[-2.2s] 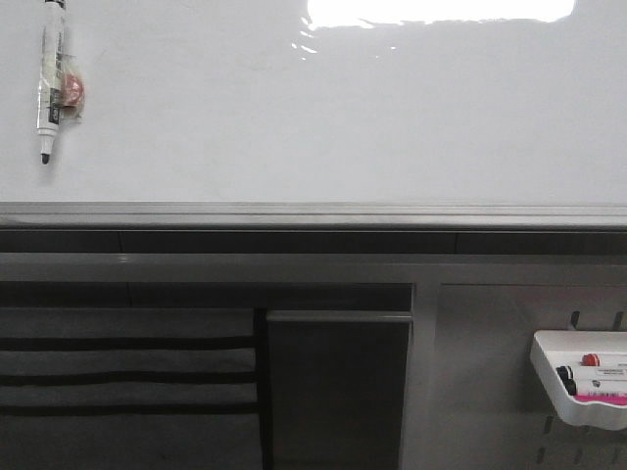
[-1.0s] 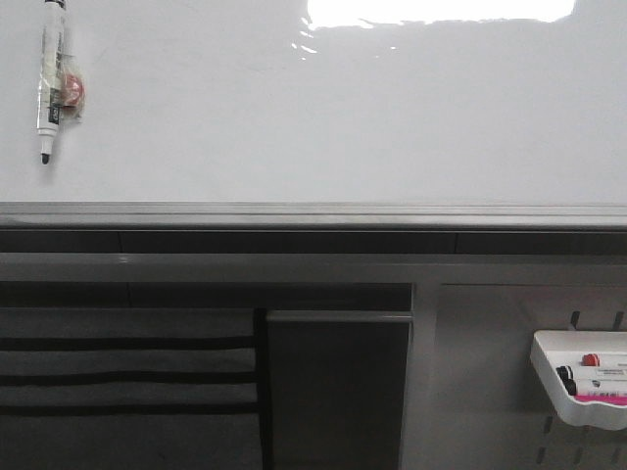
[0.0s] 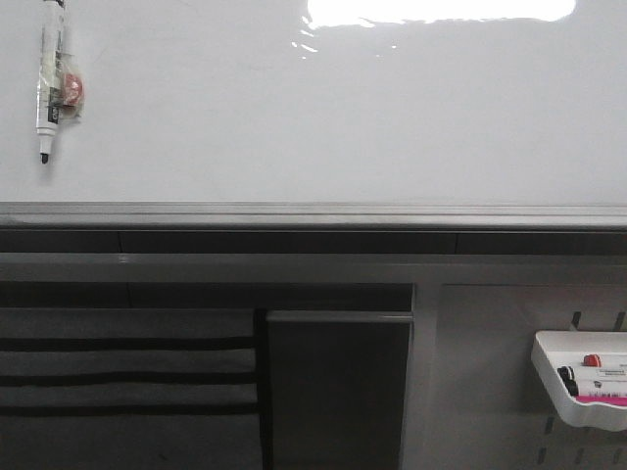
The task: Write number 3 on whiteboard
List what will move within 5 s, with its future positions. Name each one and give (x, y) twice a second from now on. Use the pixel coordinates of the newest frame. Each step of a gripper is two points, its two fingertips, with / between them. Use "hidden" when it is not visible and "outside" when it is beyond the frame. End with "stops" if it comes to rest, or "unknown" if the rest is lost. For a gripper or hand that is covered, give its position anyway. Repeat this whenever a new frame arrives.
white marker with taped red magnet: (54, 80) (54, 80) (54, 80) (54, 80) (55, 80) (58, 80) (49, 67) (70, 48) (112, 44) (152, 48) (192, 53)
left gripper: outside outside outside outside outside (82, 125)/(39, 119) (65, 112)/(29, 105) (64, 102)/(37, 83) (87, 110)/(64, 79) (113, 124)/(92, 86) (140, 139)/(120, 94)

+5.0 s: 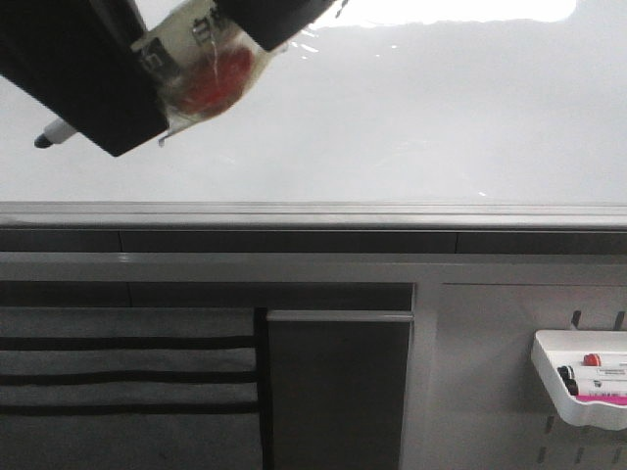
white marker with taped red magnet: (192, 53) (192, 53) (192, 53) (298, 68) (430, 87) (562, 106) hidden (347, 13) (390, 55) (336, 101) (355, 78)
right gripper: (257, 35)/(245, 4) (265, 43)/(251, 9) (266, 42)/(253, 10) (362, 57)/(354, 30) (482, 76)/(481, 55) (602, 96)/(607, 80) outside (386, 2)/(370, 0) (406, 38)/(429, 42) (348, 89)/(372, 90) (382, 69)/(398, 60)

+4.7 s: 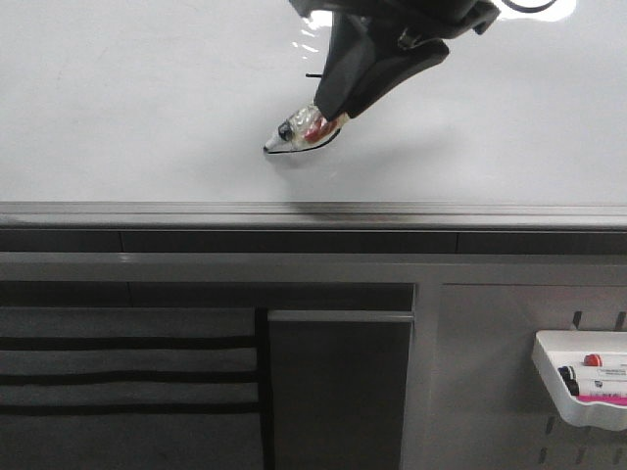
white marker with taped red magnet: (315, 119) (382, 51) (397, 29) (396, 11) (372, 12) (367, 14) stops
left gripper: outside outside outside outside (313, 108)/(284, 39) (324, 120)/(309, 52) (326, 109)/(313, 50) (323, 91)/(309, 45) (321, 72)/(306, 39) (321, 68)/(306, 38) (321, 67)/(306, 37)
right gripper: (325, 110)/(349, 110) (419, 41)/(431, 27) (451, 24)/(456, 8) (463, 10)/(462, 0) (445, 9)/(442, 0) (442, 11)/(438, 0) (443, 12)/(438, 0) (443, 13)/(439, 0) (444, 14)/(439, 0) (444, 14)/(439, 0) (448, 29)/(456, 0)

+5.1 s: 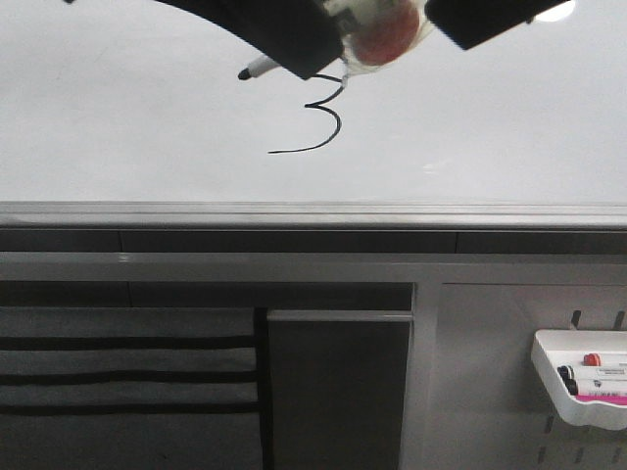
white marker with taped red magnet: (365, 17) (162, 14) (47, 53) (58, 66) (54, 60) (50, 69) stops
left gripper: (321, 67)/(306, 37) (145, 50)/(127, 29) (51, 86)/(25, 80) (62, 102)/(33, 95) (64, 98)/(28, 93) (79, 111)/(22, 108) outside outside outside outside outside

